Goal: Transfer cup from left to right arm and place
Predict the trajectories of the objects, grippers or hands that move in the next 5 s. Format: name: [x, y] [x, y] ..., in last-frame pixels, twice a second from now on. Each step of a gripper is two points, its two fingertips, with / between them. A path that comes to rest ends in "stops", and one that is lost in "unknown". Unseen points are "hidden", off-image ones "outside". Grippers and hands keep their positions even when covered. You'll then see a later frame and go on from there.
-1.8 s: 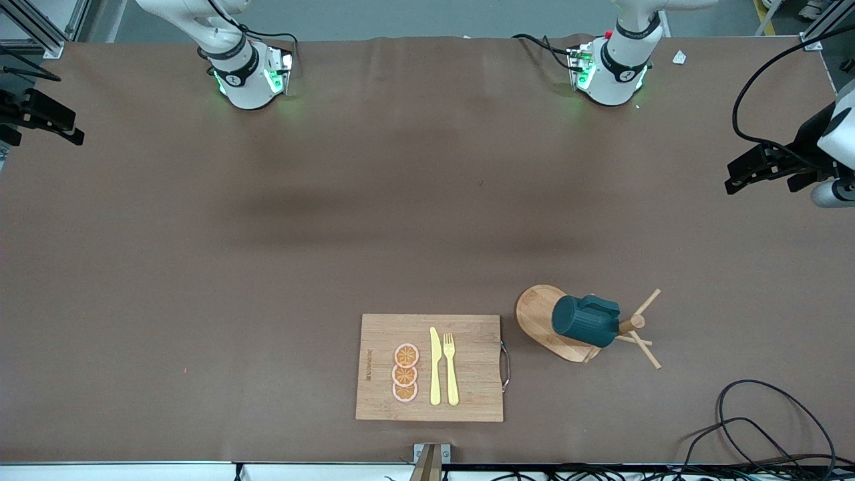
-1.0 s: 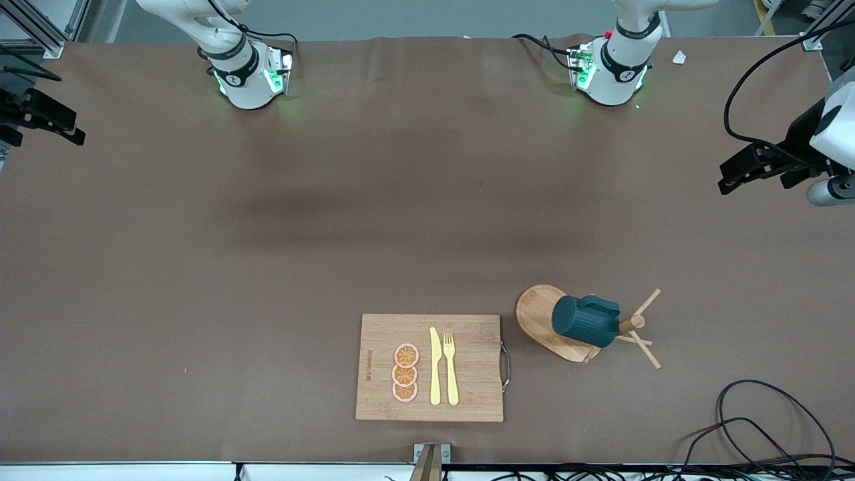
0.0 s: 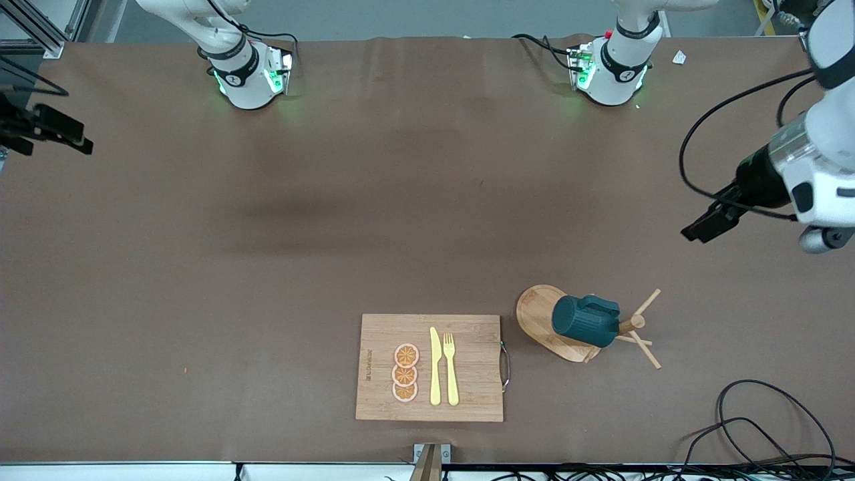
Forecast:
dark teal cup: [585, 319] [585, 319] [585, 319] [585, 320] [584, 320] [582, 321] [576, 325] [550, 314] [489, 285] [428, 255] [385, 233]
robot's left gripper: [684, 238]/[714, 203] [647, 290]/[658, 248] [621, 324]/[626, 281] [600, 336]/[604, 293] [585, 338]/[589, 296] [582, 340]/[585, 305] [576, 343]/[580, 308] [552, 333]/[556, 297] [475, 291]/[493, 263] [407, 254]/[437, 238] [363, 230]/[396, 224]
robot's right gripper: [36, 152]/[91, 151] [62, 193]/[112, 192] [60, 196]/[111, 196] [60, 196]/[110, 196] [60, 196]/[110, 195] stops

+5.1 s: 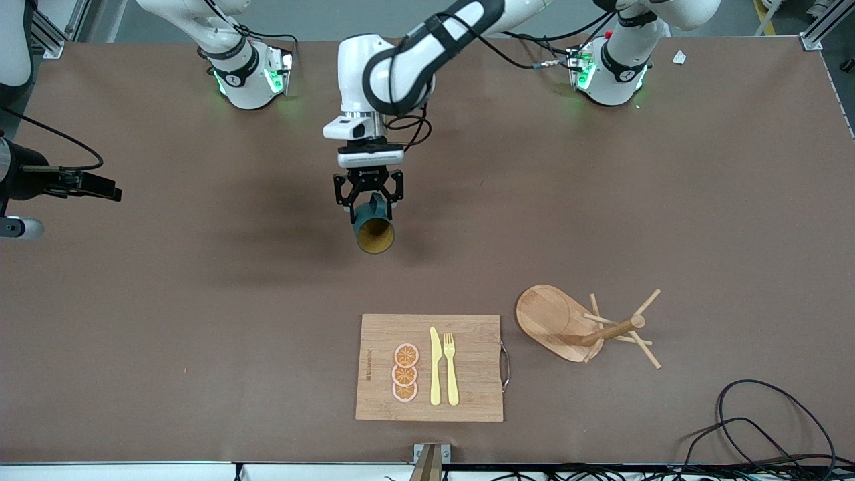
robot's left gripper: [355, 223]/[388, 220] [354, 216]/[385, 214] [367, 224]/[395, 222] [369, 224]/[398, 223] [365, 220]/[399, 219] [363, 208]/[397, 204] [357, 194]/[393, 187] [370, 186]/[413, 182] [415, 215]/[461, 212] [472, 249]/[523, 248] [547, 261]/[600, 259]
robot's right gripper: [69, 193]/[118, 195] [79, 191]/[127, 198] [98, 200]/[144, 210] [145, 208]/[187, 223] [191, 210]/[230, 230] [219, 212]/[254, 234] [240, 215]/[273, 237] [265, 215]/[295, 237] [302, 206]/[334, 223] [339, 201]/[369, 220] [356, 206]/[383, 223]

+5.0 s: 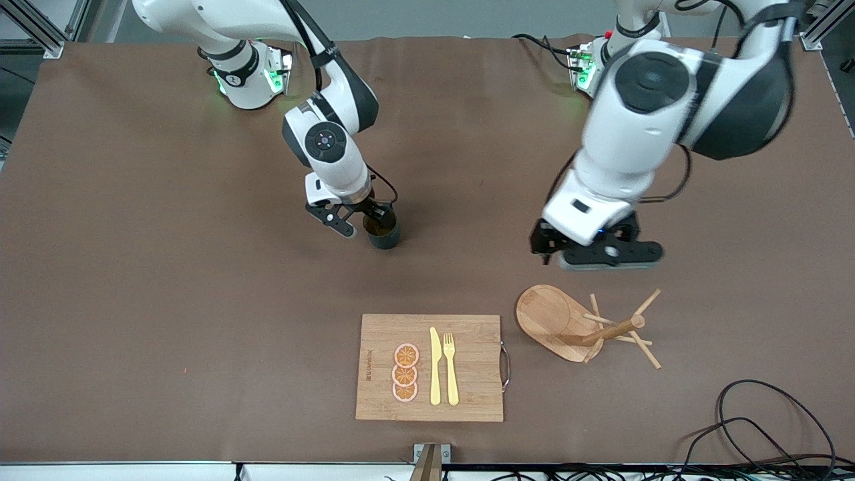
dark teal cup: [382, 227] [381, 227] [363, 229] [331, 232] [278, 237] [225, 243] [190, 246] stops
robot's left gripper: [548, 261]/[601, 259] [607, 256]/[661, 253] [643, 240]/[698, 234] [689, 222]/[746, 215] [712, 210]/[765, 203] [745, 175]/[801, 169] [747, 182]/[802, 176] [741, 184]/[797, 180] [740, 186]/[796, 182] [746, 190]/[803, 187] [744, 191]/[802, 188]
robot's right gripper: [356, 206]/[383, 223] [371, 215]/[380, 221] [365, 221]/[367, 222] [305, 236]/[307, 236] [230, 252]/[232, 251] [187, 260]/[188, 259] [175, 257]/[176, 256] [172, 261]/[177, 254] [147, 258]/[172, 231] [110, 213]/[154, 201] [65, 178]/[116, 174]

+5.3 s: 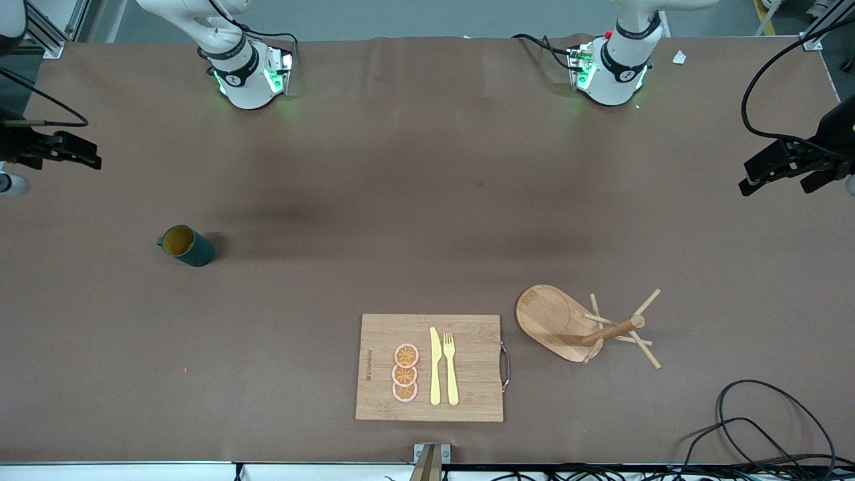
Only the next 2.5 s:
robot's right gripper: [43, 164]/[97, 164] [15, 148]/[75, 149] [26, 154]/[81, 153] [17, 141]/[74, 139] [13, 124]/[71, 122] [12, 127]/[71, 126]

